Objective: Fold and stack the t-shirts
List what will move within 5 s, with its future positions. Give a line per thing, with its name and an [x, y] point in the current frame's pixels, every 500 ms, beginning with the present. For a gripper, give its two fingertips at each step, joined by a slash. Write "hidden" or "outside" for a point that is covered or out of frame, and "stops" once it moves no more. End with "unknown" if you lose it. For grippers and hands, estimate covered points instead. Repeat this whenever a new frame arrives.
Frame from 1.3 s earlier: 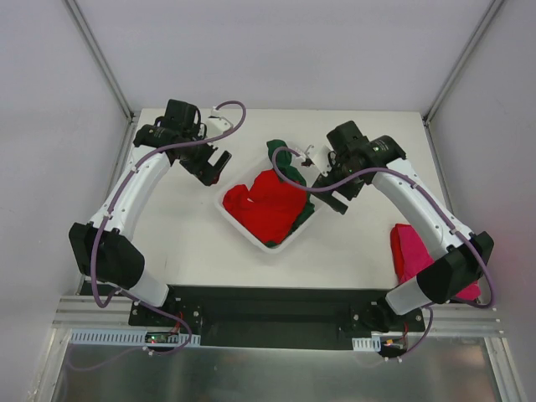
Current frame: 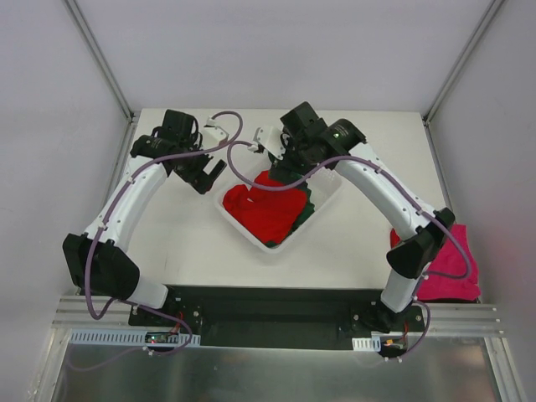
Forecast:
white plastic basket: [278, 195] [278, 195] [278, 195] [278, 195] [278, 195] [264, 193] [249, 187] [234, 175] [209, 164] [176, 152] [150, 147]
red t-shirt: [267, 206] [267, 206] [267, 206] [267, 206] [267, 206] [255, 204] [241, 198] [226, 188] [203, 177] [171, 165] [148, 158]
green t-shirt: [286, 193] [286, 193] [286, 193] [286, 193] [286, 193] [274, 191] [260, 186] [243, 175] [216, 163] [180, 152] [153, 146]
robot's left gripper: [188, 166]/[211, 187] [182, 175]/[205, 196] [203, 173]/[222, 194] [226, 169]/[243, 188] [231, 168]/[243, 181] [238, 174]/[239, 175] [200, 160]/[202, 162] [191, 162]/[192, 163] [159, 161]/[161, 161] [124, 154]/[126, 154] [101, 151]/[103, 151]
robot's right gripper: [294, 184]/[303, 154] [300, 191]/[309, 162] [330, 193]/[342, 163] [341, 198]/[353, 167] [339, 199]/[352, 168] [338, 200]/[350, 169] [338, 205]/[349, 174] [337, 205]/[349, 175] [337, 208]/[348, 177] stops

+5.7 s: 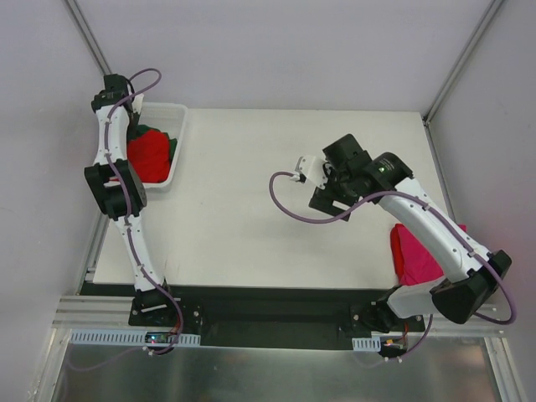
white plastic basket: [142, 146] [142, 146] [142, 146] [142, 146] [142, 146] [144, 133] [146, 126] [145, 126] [143, 128] [141, 130] [139, 132]
red t-shirt: [141, 157] [141, 157] [141, 157] [141, 157] [141, 157] [145, 143] [147, 136] [145, 136] [143, 138] [141, 139] [139, 141]
green t-shirt: [146, 145] [146, 145] [146, 145] [146, 145] [146, 145] [149, 133] [150, 127] [148, 127] [146, 129] [144, 131] [142, 132]
robot's left gripper: [123, 144]/[124, 144] [105, 143]/[136, 152] [113, 203]/[132, 228] [112, 153]/[115, 184] [134, 161]/[130, 189] [139, 166]/[139, 170] [140, 161]/[140, 165] [137, 161]/[137, 165] [128, 163]/[128, 167] [126, 164]/[127, 168] [124, 167]/[125, 172]

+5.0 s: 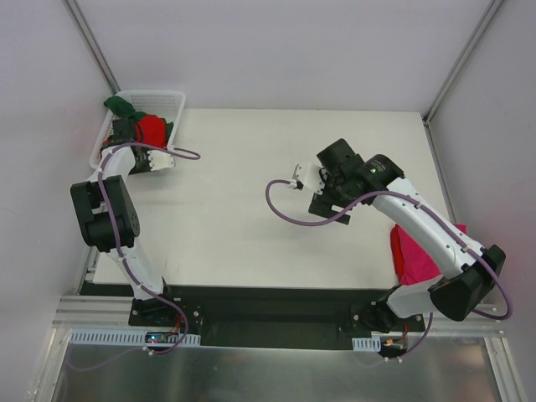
red t-shirt: [139, 141] [138, 142] [137, 143] [137, 143] [137, 143] [137, 143] [137, 143] [137, 143] [137, 144] [132, 141] [163, 109]
robot's left gripper: [124, 167]/[125, 171] [117, 166]/[119, 170] [118, 161]/[127, 185] [112, 142]/[130, 168] [87, 119]/[111, 140] [123, 153]/[146, 160] [134, 150]/[157, 153] [127, 137]/[151, 141] [138, 146]/[148, 148] [140, 136]/[141, 137] [133, 65]/[135, 66]
robot's right gripper: [337, 214]/[346, 184] [337, 215]/[345, 184] [338, 215]/[346, 184] [338, 215]/[346, 184] [338, 216]/[346, 185] [340, 222]/[348, 191] stops

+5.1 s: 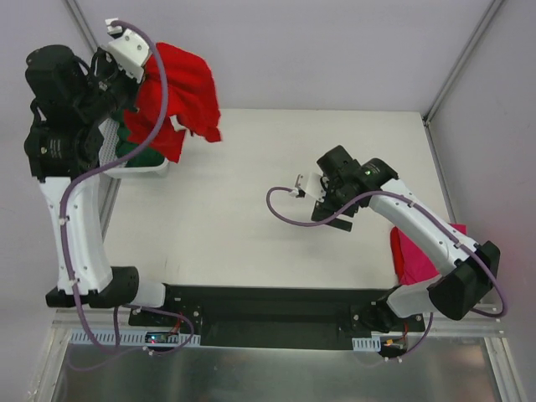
red t-shirt: [173, 100] [255, 241] stops
robot's left gripper: [144, 69]/[146, 71] [150, 108]/[180, 128] [174, 166]/[197, 183] [182, 213]/[202, 234] [180, 212]/[201, 231] [184, 207]/[204, 226] [184, 206]/[204, 225] [183, 200]/[203, 220] [181, 200]/[202, 220] stops
robot's right gripper: [341, 224]/[348, 194] [338, 212]/[347, 182] [320, 212]/[327, 181] [332, 261]/[334, 231] [315, 288]/[314, 259] [296, 291]/[298, 263] [298, 293]/[298, 277] [298, 276]/[298, 276] [297, 296]/[295, 267] [298, 306]/[298, 281] [291, 311]/[291, 287]

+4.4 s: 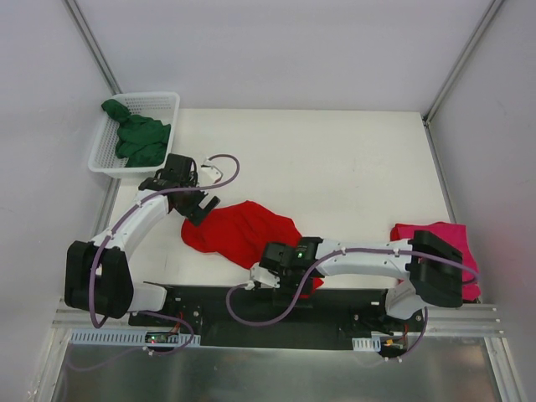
red t-shirt: [256, 243] [256, 243] [256, 243] [256, 242] [257, 240] [262, 237] [274, 228] [302, 208] [310, 194] [305, 173] [301, 151]
robot's left gripper: [181, 198]/[202, 218] [179, 197]/[200, 218] [179, 197]/[200, 218] [179, 199]/[200, 220] [176, 219]/[196, 240] [171, 200]/[193, 222] [177, 199]/[199, 224] [156, 160]/[183, 190] [187, 177]/[211, 198] [220, 174]/[242, 179] [244, 191]/[258, 190]
robot's right gripper: [302, 305]/[302, 279] [291, 311]/[291, 288] [293, 307]/[293, 283] [296, 293]/[296, 293] [290, 254]/[290, 254] [316, 199]/[316, 199] [334, 179]/[334, 179] [335, 129]/[335, 129] [332, 107]/[332, 107] [318, 63]/[318, 63] [330, 9]/[331, 9]

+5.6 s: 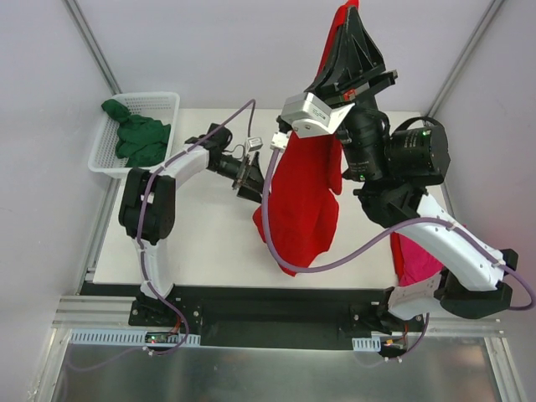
red t-shirt: [308, 159] [313, 157] [317, 163] [316, 171] [314, 176] [311, 176] [304, 178] [296, 163] [297, 165] [295, 177] [294, 184]
robot's left gripper: [265, 200]/[272, 192] [277, 202]/[277, 202] [207, 165]/[212, 167] [234, 191]/[244, 185] [273, 196]/[283, 195] [292, 235]/[298, 233] [256, 186]/[256, 186] [211, 164]/[212, 165] [179, 176]/[180, 177] [156, 208]/[157, 209] [172, 211]/[172, 212]
robot's right gripper: [345, 7]/[346, 7] [347, 17]/[347, 17] [368, 33]/[368, 32] [366, 33]/[367, 33] [339, 43]/[339, 43] [342, 43]/[342, 43] [345, 48]/[346, 48] [359, 50]/[360, 50] [381, 56]/[381, 55] [398, 54]/[399, 54] [392, 72]/[392, 72]

